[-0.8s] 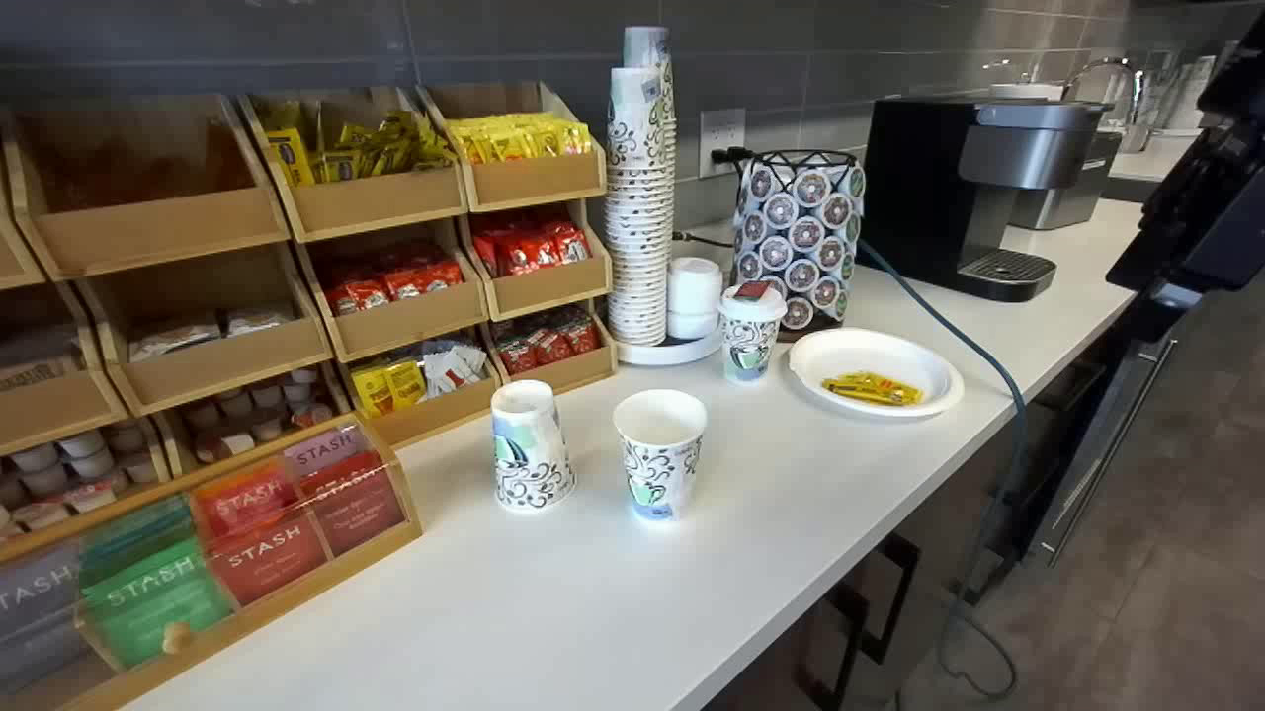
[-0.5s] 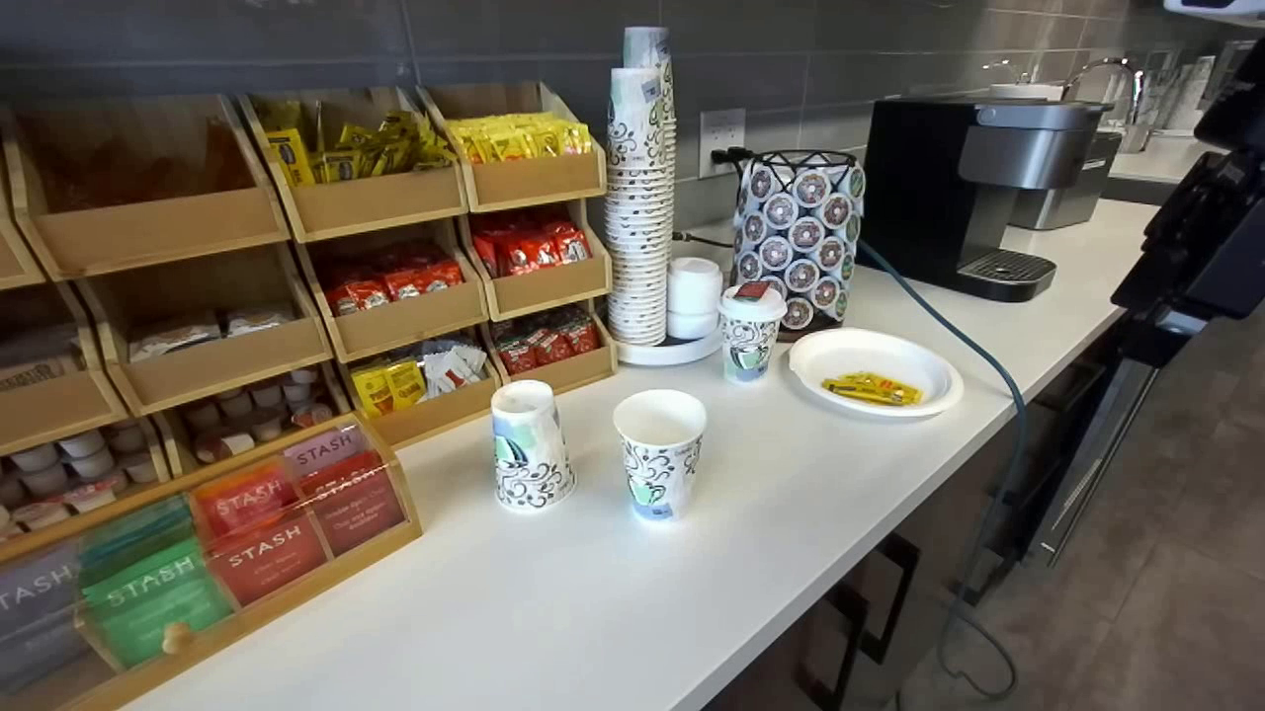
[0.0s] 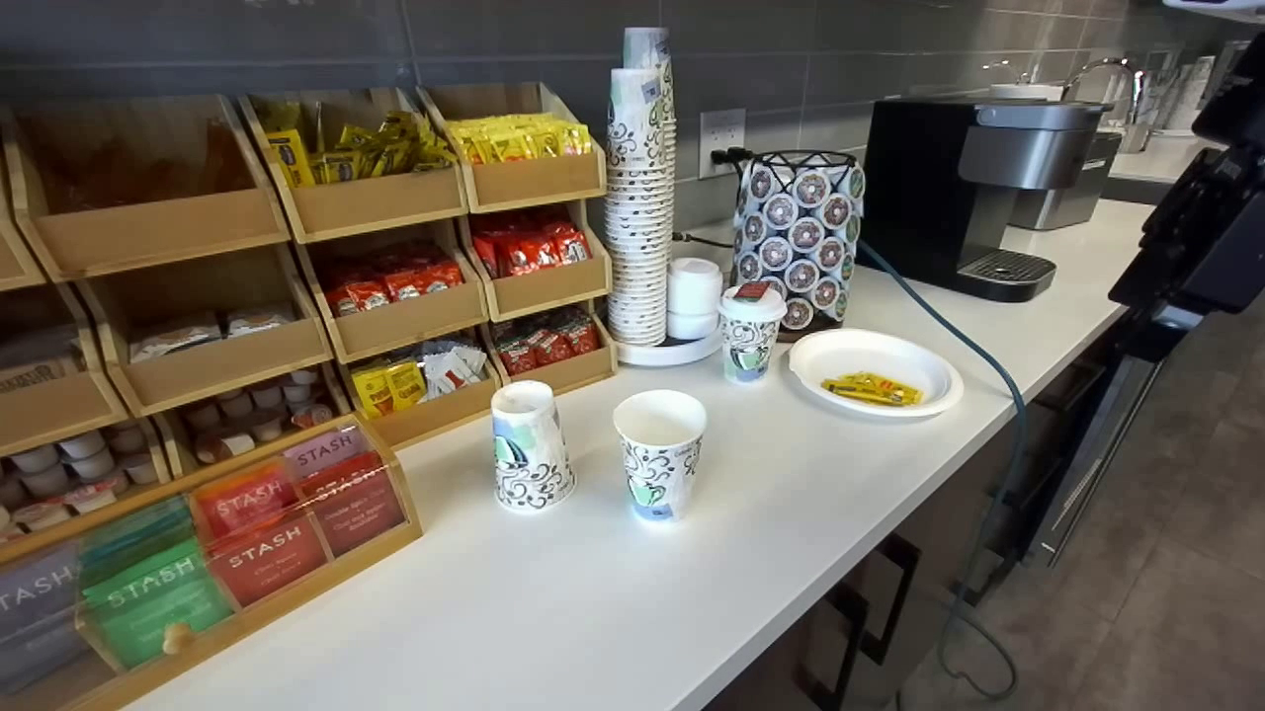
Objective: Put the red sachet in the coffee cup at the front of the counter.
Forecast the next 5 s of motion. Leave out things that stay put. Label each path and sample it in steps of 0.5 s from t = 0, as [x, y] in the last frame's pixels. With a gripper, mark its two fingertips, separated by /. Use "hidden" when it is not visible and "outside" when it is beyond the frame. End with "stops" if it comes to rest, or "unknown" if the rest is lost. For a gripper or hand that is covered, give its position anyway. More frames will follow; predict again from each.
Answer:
red sauce sachet: [751, 290] [751, 290] [751, 290] [751, 290] [751, 290] [751, 290] [751, 290] [752, 290] [758, 284] [757, 275] [728, 259]
gripper: [1121, 303]/[1133, 353] [996, 243]/[964, 249] [865, 235]/[818, 220] [838, 239]/[791, 222] [829, 247]/[781, 225] [817, 271]/[771, 245] [801, 298]/[757, 271] [774, 292]/[740, 265] [758, 295]/[745, 284] [752, 278]/[752, 278] [708, 252]/[707, 251]

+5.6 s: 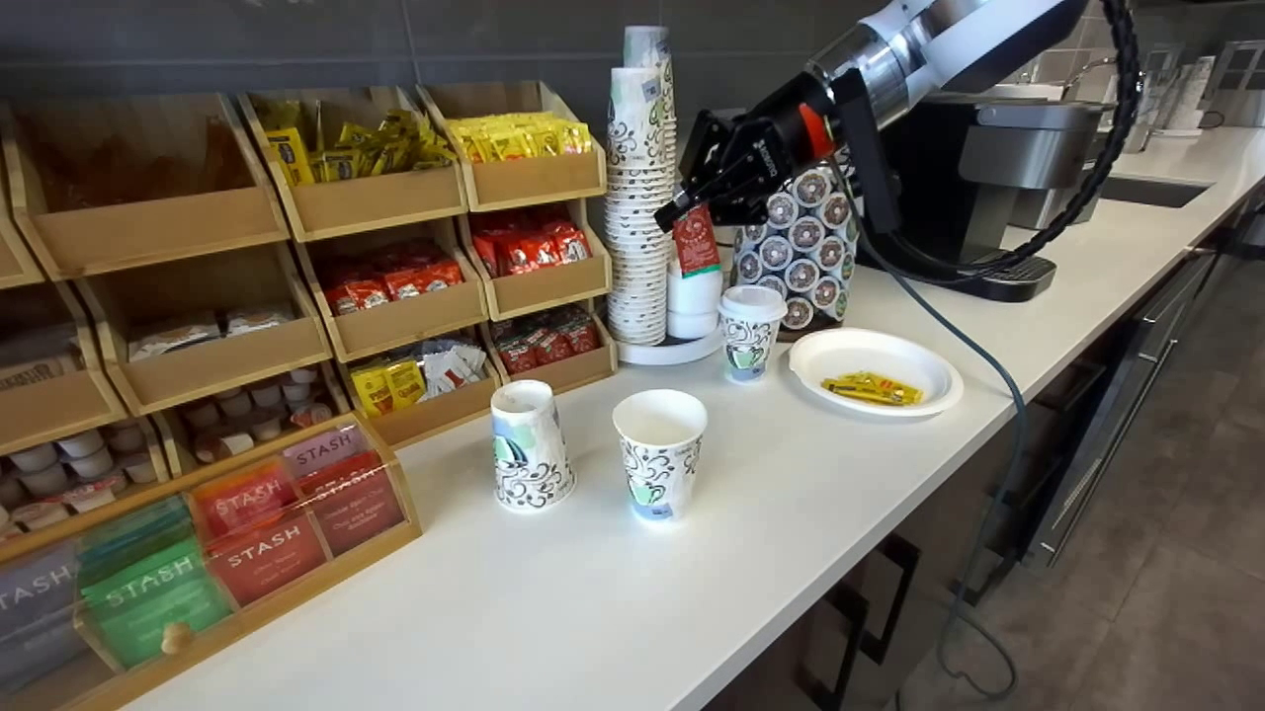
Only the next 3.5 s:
red sauce sachet: [694, 239] [678, 263] [653, 318] [656, 346] hidden hidden hidden hidden
gripper: [661, 229]/[660, 229] [638, 250]/[638, 249] [611, 310]/[611, 309] [617, 338]/[615, 335] [635, 346]/[608, 308] [751, 261]/[703, 198] [904, 207]/[846, 165] [967, 230]/[900, 200]

